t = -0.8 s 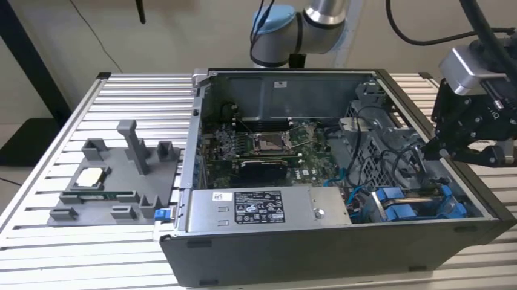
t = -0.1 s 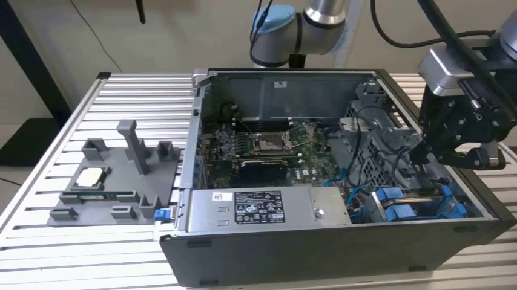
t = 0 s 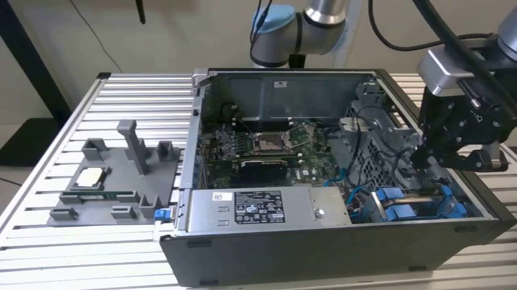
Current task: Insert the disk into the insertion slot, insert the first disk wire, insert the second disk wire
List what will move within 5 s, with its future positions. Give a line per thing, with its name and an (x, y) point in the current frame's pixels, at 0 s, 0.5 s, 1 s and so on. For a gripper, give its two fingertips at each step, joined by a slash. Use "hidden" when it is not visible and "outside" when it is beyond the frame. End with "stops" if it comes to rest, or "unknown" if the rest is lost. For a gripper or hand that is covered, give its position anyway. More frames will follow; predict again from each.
gripper: (418, 159)/(421, 163) (419, 166)/(421, 169) (416, 170)/(418, 174) (416, 174)/(418, 178) (418, 178)/(420, 182) (419, 181)/(421, 185) stops

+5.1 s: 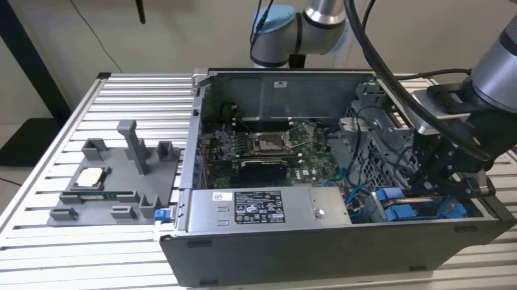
gripper: (417, 184)/(419, 188) (416, 186)/(418, 190) (416, 183)/(419, 189) (422, 173)/(427, 181) (428, 165)/(433, 174) (432, 162)/(438, 170) (440, 151)/(446, 159) (449, 139)/(455, 147) (456, 129)/(462, 138) stops

